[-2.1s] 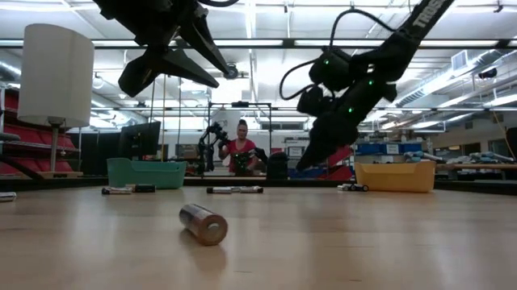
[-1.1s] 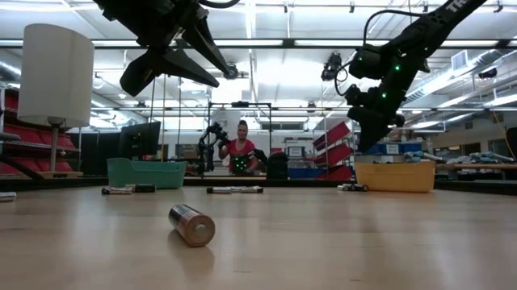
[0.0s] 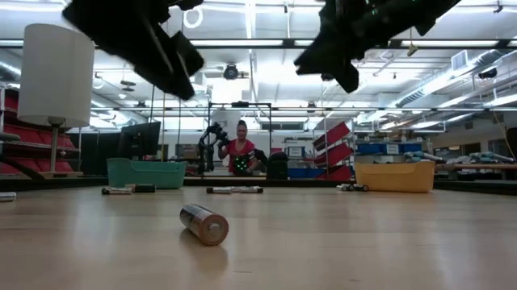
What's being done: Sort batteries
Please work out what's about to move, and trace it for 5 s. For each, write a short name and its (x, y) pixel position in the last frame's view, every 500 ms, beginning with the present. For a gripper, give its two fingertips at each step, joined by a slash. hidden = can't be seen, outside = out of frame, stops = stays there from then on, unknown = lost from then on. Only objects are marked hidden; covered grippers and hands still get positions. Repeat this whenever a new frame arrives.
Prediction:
copper and black battery: (204, 224) (216, 223) (218, 222) (220, 222) hidden hidden hidden hidden hidden hidden hidden
robot's left gripper: (189, 102)/(164, 84) (217, 148)/(167, 139) (226, 240)/(165, 248) (220, 257)/(206, 260) (252, 149)/(251, 148) (208, 135)/(211, 136) (165, 159)/(177, 160) (193, 91)/(203, 85) (192, 69)/(203, 59) (203, 74)/(214, 62) (202, 73)/(214, 62)
robot's right gripper: (295, 62)/(297, 71) (300, 33)/(303, 44) (304, 25)/(308, 36) (305, 28)/(309, 39) outside/(328, 8) (353, 20)/(355, 24) (341, 34)/(341, 36) (303, 59)/(303, 63) (256, 147)/(258, 150) (248, 173)/(250, 172) (251, 200)/(254, 198)

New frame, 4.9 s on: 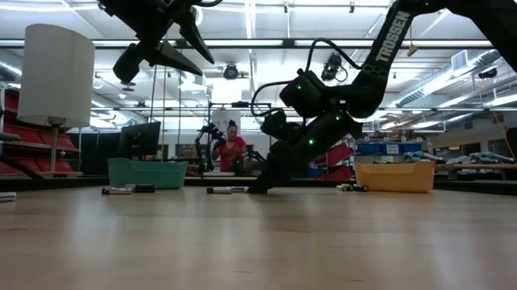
robot's left gripper: (202, 73)/(214, 62) (202, 73)/(214, 62) (201, 74)/(212, 63) (201, 73)/(213, 62) (201, 71)/(212, 61) (202, 70)/(213, 60) (203, 72)/(214, 61) (206, 74)/(217, 63) (208, 72)/(218, 59) (106, 95)/(109, 80) outside
robot's right gripper: (251, 198)/(253, 197) (257, 205)/(257, 205) (299, 159)/(299, 159) (363, 154)/(365, 154) (370, 155)/(372, 154) (355, 141)/(357, 146) (367, 151)/(365, 157) (327, 124)/(327, 128) (306, 109)/(307, 111) (298, 75)/(298, 78) (299, 66)/(299, 68)

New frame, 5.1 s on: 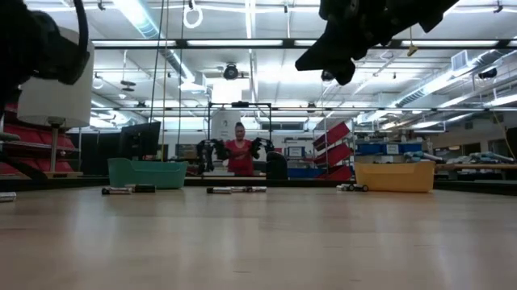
silver and black battery: (2, 197) (2, 197) (2, 197) (2, 197) (2, 197) hidden hidden (54, 195) (61, 195) stops
robot's left gripper: outside outside outside outside/(5, 171) outside/(10, 193) (3, 207)/(7, 206) (58, 193)/(58, 193) (76, 187)/(79, 186) (105, 159)/(110, 157) (84, 162)/(94, 155) (87, 161)/(96, 156)
robot's right gripper: (297, 66)/(297, 68) (290, 63)/(290, 65) (285, 47)/(285, 49) (269, 59)/(269, 60) (263, 63)/(263, 65) (260, 50)/(260, 52) (264, 55)/(264, 57) (266, 56)/(266, 58) (266, 57)/(267, 59) (266, 55)/(267, 57) (271, 57)/(271, 59)

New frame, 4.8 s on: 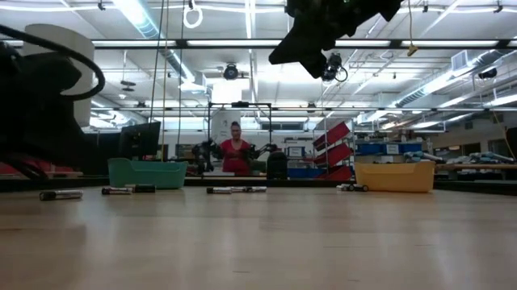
silver and black battery: (61, 195) (61, 195) (61, 195) (61, 195) hidden hidden hidden (83, 194) stops
robot's left gripper: (90, 168)/(99, 162) (68, 162)/(76, 161) (71, 169)/(78, 168) (78, 183)/(85, 183) (83, 197)/(89, 198) (84, 203)/(84, 203) (96, 140)/(98, 138) (132, 126)/(135, 124) (143, 107)/(146, 105) (148, 100)/(163, 88) (152, 96)/(168, 84)
robot's right gripper: (271, 59)/(271, 60) (271, 55)/(271, 57) (273, 55)/(273, 57) (271, 53)/(271, 55) (271, 51)/(271, 53) (267, 46)/(267, 48) (262, 64)/(262, 66) (238, 142)/(241, 145) (237, 161)/(238, 162) (254, 173)/(254, 173) (250, 199)/(251, 199)

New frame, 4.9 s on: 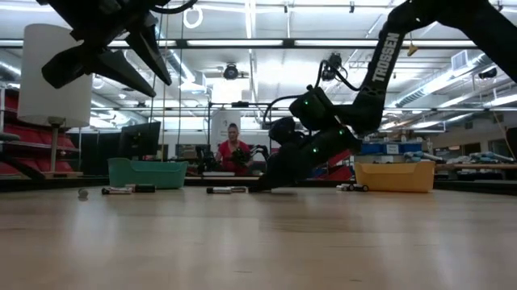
small silver and black battery: hidden hidden (271, 189) hidden (359, 154) hidden hidden hidden hidden hidden hidden
robot's left gripper: (154, 96)/(169, 84) (150, 86)/(166, 74) (149, 80)/(165, 69) (155, 89)/(169, 81) (157, 96)/(171, 89) (153, 103)/(167, 96) (153, 103)/(167, 96) (161, 101)/(175, 95) (164, 97)/(178, 91) (126, 124)/(134, 119) (11, 136)/(1, 135)
robot's right gripper: (251, 195)/(251, 195) (255, 204)/(255, 204) (262, 189)/(262, 189) (288, 149)/(289, 149) (356, 154)/(356, 154) (377, 154)/(378, 156) (381, 152)/(383, 154) (388, 157)/(392, 159) (384, 154)/(390, 156) (345, 117)/(348, 120) (331, 88)/(334, 93)

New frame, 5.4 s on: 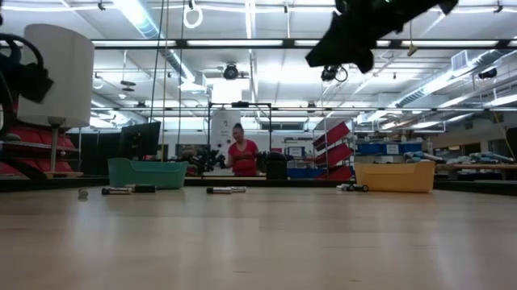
dark copper-tipped battery: hidden hidden hidden hidden hidden (16, 194) (69, 175) (137, 120) (170, 104) (155, 136) hidden
robot's left gripper: outside outside outside outside outside (18, 202)/(10, 204) (68, 180)/(64, 182) (158, 109)/(160, 108) (172, 103)/(176, 102) (155, 136)/(160, 135) (136, 144)/(149, 141)
robot's right gripper: (306, 60)/(309, 65) (264, 59)/(266, 64) (264, 61)/(265, 66) (264, 58)/(265, 62) (264, 52)/(265, 56) (270, 33)/(270, 36) (270, 31)/(270, 33) (271, 35)/(271, 37) (280, 43)/(280, 44) (277, 19)/(276, 20) outside

